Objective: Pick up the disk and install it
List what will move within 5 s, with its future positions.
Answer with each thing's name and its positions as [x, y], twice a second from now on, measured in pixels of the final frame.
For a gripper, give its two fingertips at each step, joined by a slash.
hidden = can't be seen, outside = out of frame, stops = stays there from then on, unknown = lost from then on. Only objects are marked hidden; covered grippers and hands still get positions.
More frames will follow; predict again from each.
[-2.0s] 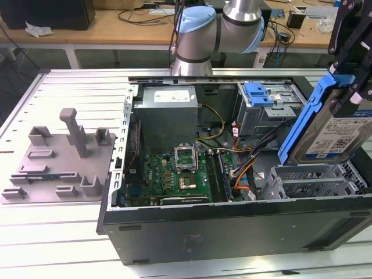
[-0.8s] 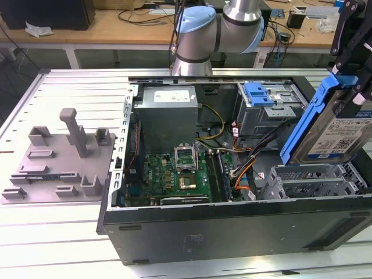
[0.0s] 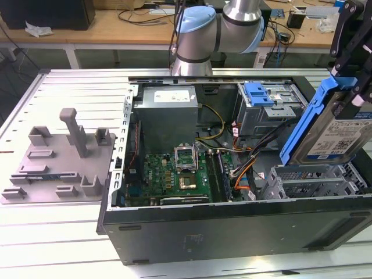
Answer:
hard disk in blue caddy: [334, 124] [333, 126] [333, 127] [333, 127] [332, 128] [332, 130] [332, 131] [331, 132] [331, 133] stops
gripper: [331, 98]/[341, 113] [329, 101]/[339, 116] [328, 102]/[338, 118] [328, 103]/[338, 118] [328, 104]/[338, 119] [328, 105]/[338, 120] [327, 107]/[337, 122] [327, 108]/[337, 123] [327, 109]/[336, 125] stops

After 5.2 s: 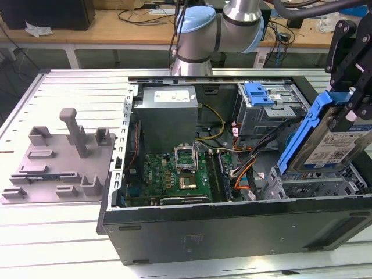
hard disk in blue caddy: [330, 135] [330, 136] [330, 137] [329, 138] [328, 139] [328, 141] [327, 142] [326, 143] [325, 144] [325, 145] [324, 147]
gripper: [326, 112]/[336, 127] [326, 113]/[335, 128] [325, 114]/[335, 129] [325, 115]/[334, 130] [324, 116]/[333, 131] [323, 117]/[332, 133] [322, 119]/[331, 135] [321, 121]/[330, 136] [320, 122]/[329, 138] [319, 124]/[328, 139] [318, 126]/[327, 141]

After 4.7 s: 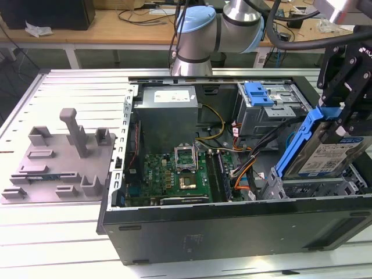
hard disk in blue caddy: [324, 146] [324, 147] [323, 149] [322, 150] [321, 152] [320, 153] [320, 154] [319, 155] [318, 156] [317, 158] [311, 168]
gripper: [319, 124]/[328, 140] [317, 127]/[326, 142] [316, 129]/[325, 144] [315, 130]/[324, 145] [314, 132]/[322, 147] [313, 134]/[321, 149] [312, 136]/[320, 151] [311, 137]/[319, 152] [310, 139]/[318, 154] stops

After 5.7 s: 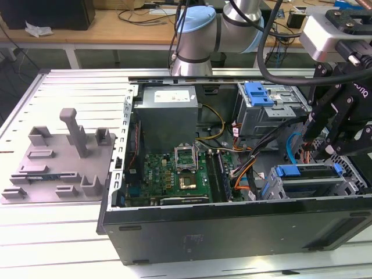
gripper: [309, 138]/[319, 157] [309, 138]/[319, 157] [309, 138]/[319, 157] [309, 138]/[319, 157] [308, 138]/[319, 156] [305, 131]/[315, 148] [304, 126]/[314, 141] [307, 123]/[317, 137] [312, 121]/[323, 135] [319, 119]/[329, 133] [323, 118]/[333, 132]

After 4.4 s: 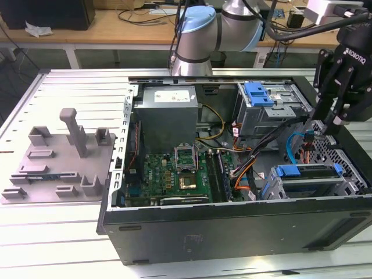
gripper: [318, 119]/[328, 133] [323, 119]/[333, 132] [324, 119]/[332, 132] [324, 116]/[332, 129] [324, 116]/[333, 128] [325, 118]/[334, 129] [326, 118]/[335, 129] [328, 119]/[336, 129] [330, 122]/[337, 129] [331, 122]/[338, 128] [328, 120]/[335, 126]

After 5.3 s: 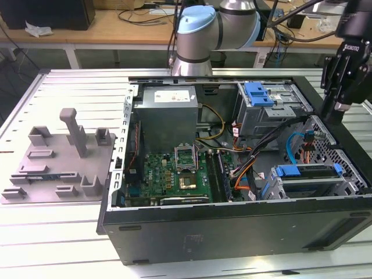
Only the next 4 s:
gripper: [326, 118]/[332, 123] [322, 118]/[327, 123] [320, 119]/[325, 124] [319, 119]/[323, 123] [318, 120]/[322, 124] [316, 122]/[321, 126] [318, 126]/[323, 130] [318, 129]/[324, 133] [317, 130]/[323, 134]

